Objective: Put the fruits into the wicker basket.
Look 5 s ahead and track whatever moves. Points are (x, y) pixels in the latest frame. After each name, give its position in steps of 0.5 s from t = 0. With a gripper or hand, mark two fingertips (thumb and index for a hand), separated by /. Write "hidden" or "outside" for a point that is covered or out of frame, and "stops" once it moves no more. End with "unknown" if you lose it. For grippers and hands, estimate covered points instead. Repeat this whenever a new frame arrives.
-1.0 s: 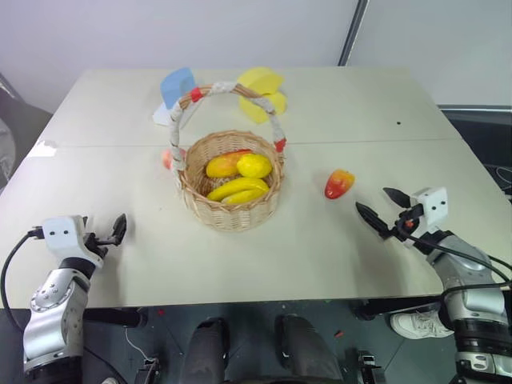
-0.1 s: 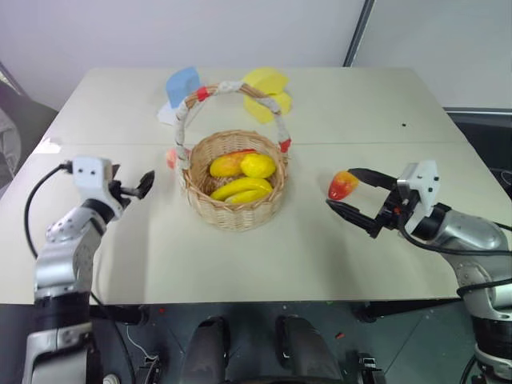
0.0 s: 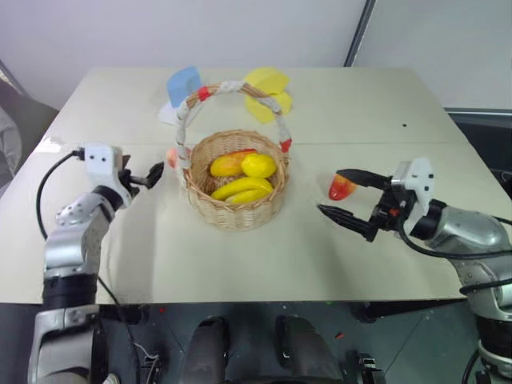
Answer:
pink peach: (178, 158) (178, 158) (160, 154) (209, 163) (223, 171) (210, 178) (210, 178) (210, 178) (204, 178) (203, 178) (243, 134)
red and yellow fruit: (342, 185) (342, 185) (340, 184) (350, 187) (342, 185) (342, 185) (326, 174) (240, 168) (225, 186) (225, 186) (262, 145)
wicker basket: (234, 166) (234, 166) (230, 166) (246, 166) (234, 166) (234, 166) (234, 166) (234, 166) (230, 166) (229, 165) (274, 123)
yellow lemon: (258, 166) (258, 166) (254, 166) (267, 166) (258, 166) (258, 166) (258, 166) (258, 166) (254, 165) (253, 165) (294, 141)
orange mango: (233, 163) (233, 163) (230, 163) (243, 162) (233, 163) (235, 162) (235, 162) (235, 162) (230, 162) (229, 162) (272, 129)
yellow bananas: (242, 190) (242, 190) (239, 190) (251, 190) (242, 190) (242, 190) (242, 190) (242, 190) (239, 190) (238, 190) (273, 156)
left gripper: (163, 162)/(130, 155) (189, 162)/(166, 148) (176, 159)/(150, 146) (223, 174)/(194, 152) (252, 181)/(228, 151) (244, 191)/(222, 160) (219, 188)/(195, 160) (201, 190)/(175, 166) (206, 190)/(180, 163) (211, 189)/(186, 163) (213, 186)/(188, 162)
right gripper: (317, 206)/(336, 171) (288, 214)/(303, 171) (281, 218)/(295, 173) (293, 205)/(307, 165) (322, 176)/(350, 158) (328, 183)/(350, 174) (313, 175)/(335, 162) (226, 175)/(246, 150) (259, 190)/(279, 157) (271, 144)/(284, 135) (325, 119)/(333, 115)
human hand: outside (505, 154)/(502, 144) outside outside outside outside outside outside outside (498, 150)/(492, 143) outside

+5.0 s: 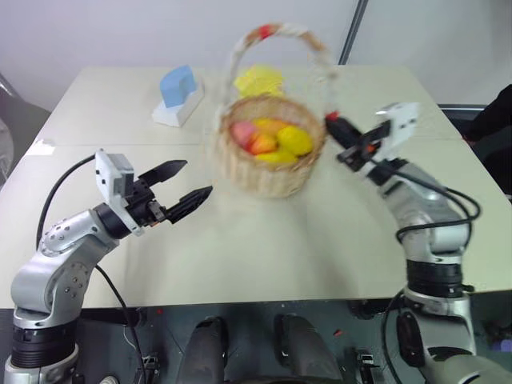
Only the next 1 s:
pink peach: (243, 134) (347, 124) (367, 122)
red and yellow fruit: (262, 145) (355, 133) (374, 131)
wicker basket: (274, 123) (371, 121) (390, 120)
yellow lemon: (294, 141) (386, 139) (405, 138)
orange mango: (272, 129) (370, 127) (390, 126)
yellow bananas: (273, 156) (359, 145) (377, 142)
left gripper: (213, 186)/(188, 162) (221, 182)/(197, 157) (201, 191)/(175, 173)
right gripper: (325, 119)/(333, 115) (411, 127)/(419, 120) (405, 164)/(428, 157)

